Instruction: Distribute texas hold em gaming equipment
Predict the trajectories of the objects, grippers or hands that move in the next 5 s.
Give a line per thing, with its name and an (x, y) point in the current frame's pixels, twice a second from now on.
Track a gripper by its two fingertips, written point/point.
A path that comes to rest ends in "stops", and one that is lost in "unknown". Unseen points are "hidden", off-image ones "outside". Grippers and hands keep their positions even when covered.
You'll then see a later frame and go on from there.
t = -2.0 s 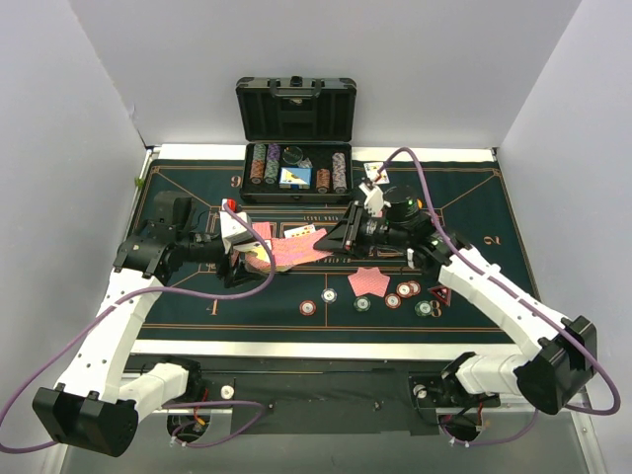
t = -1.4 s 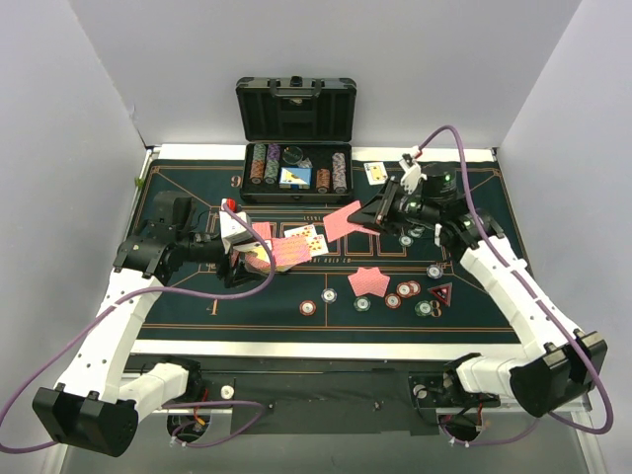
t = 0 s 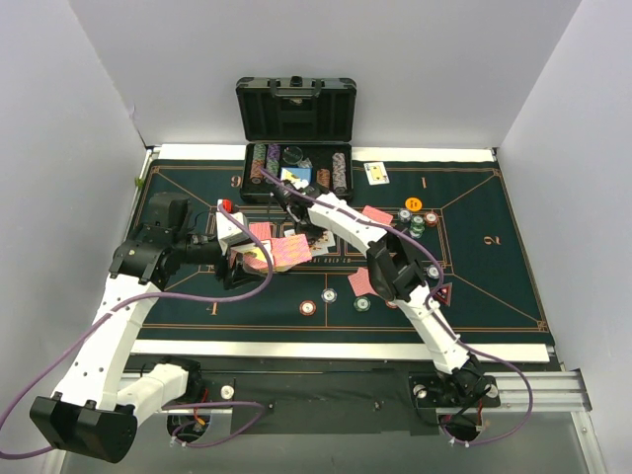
red-backed playing card: (291, 250) (291, 252) (291, 255) (291, 254) (291, 253) (292, 251) (300, 244) (312, 234) (329, 216) (317, 245) (312, 254)
right gripper: (308, 233)/(314, 236) (300, 218)/(317, 218) (304, 210)/(327, 218) (300, 223)/(320, 239) (286, 243)/(307, 253) (289, 251)/(295, 254) (303, 243)/(306, 246) (319, 231)/(321, 234) (337, 213)/(339, 216) (322, 242)/(325, 245) (319, 250)/(322, 252)

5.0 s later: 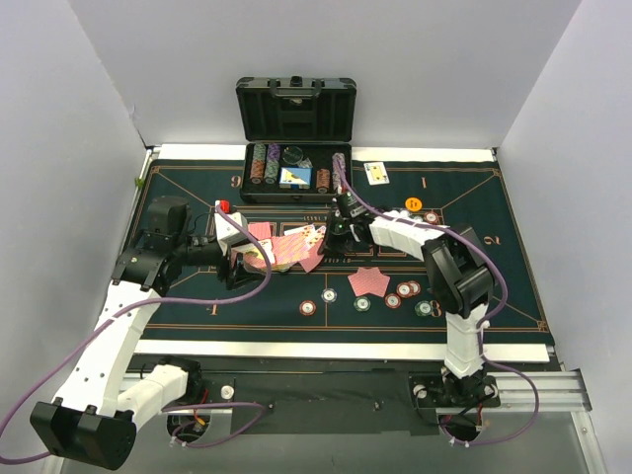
red-backed playing card: (289, 249) (289, 249) (289, 249) (289, 249) (289, 249) (291, 247) (290, 248) (293, 249) (294, 245) (293, 240) (301, 236)
right gripper: (319, 251)/(322, 253) (318, 245)/(341, 252) (315, 214)/(339, 227) (292, 238)/(315, 250) (286, 247)/(308, 257) (295, 236)/(313, 247) (283, 251)/(305, 260) (296, 244)/(302, 247) (300, 238)/(317, 249) (285, 245)/(301, 256) (296, 241)/(306, 248)

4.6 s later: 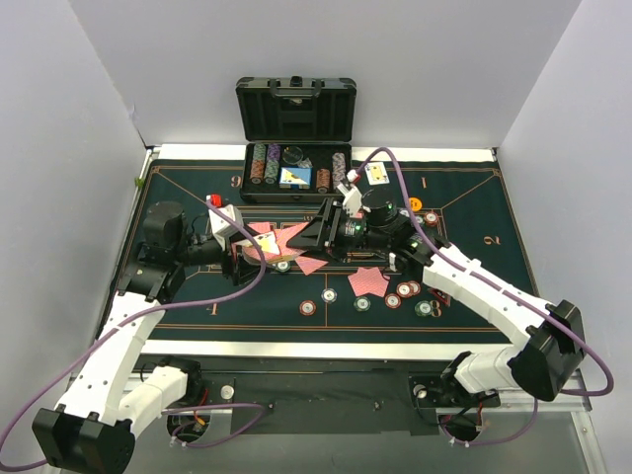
card box with red-backed deck: (270, 245) (271, 244) (272, 243) (272, 245) (273, 247) (269, 247) (264, 249) (260, 252) (259, 254) (257, 257) (251, 263)
red-backed playing card: (294, 239) (304, 235) (314, 231) (325, 223) (330, 217) (320, 242) (313, 260) stops
left gripper: (258, 233)/(263, 268) (258, 232)/(264, 267) (259, 231)/(266, 266) (259, 233)/(268, 268) (258, 236)/(270, 270) (253, 238)/(268, 272) (247, 240)/(262, 274) (243, 244)/(258, 277) (241, 246)/(256, 278) (240, 249)/(254, 281) (237, 254)/(250, 285)
right gripper: (286, 244)/(300, 254) (300, 240)/(308, 246) (313, 236)/(316, 239) (324, 230)/(326, 233) (329, 223)/(331, 226) (323, 245)/(325, 248) (314, 250)/(323, 254) (309, 226)/(329, 235) (300, 236)/(321, 243) (289, 257)/(307, 262) (285, 260)/(302, 267)

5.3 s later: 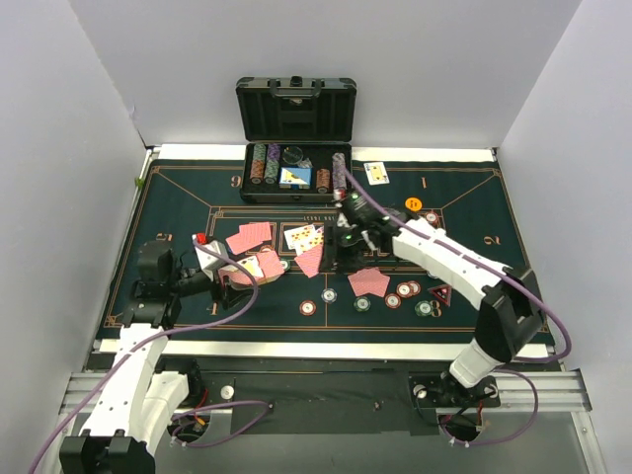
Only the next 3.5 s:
card box with red-backed deck: (251, 269) (254, 277) (254, 279) (244, 271) (240, 282) (239, 297) (244, 309) (244, 309)
left gripper: (238, 260)/(252, 290) (243, 268)/(255, 297) (243, 271)/(256, 298) (236, 259)/(243, 286) (235, 271)/(235, 298) (230, 284)/(232, 311) (229, 290)/(232, 312) (231, 255)/(235, 272)
right gripper: (321, 270)/(343, 272) (342, 259)/(363, 263) (351, 250)/(372, 256) (357, 248)/(379, 254) stops

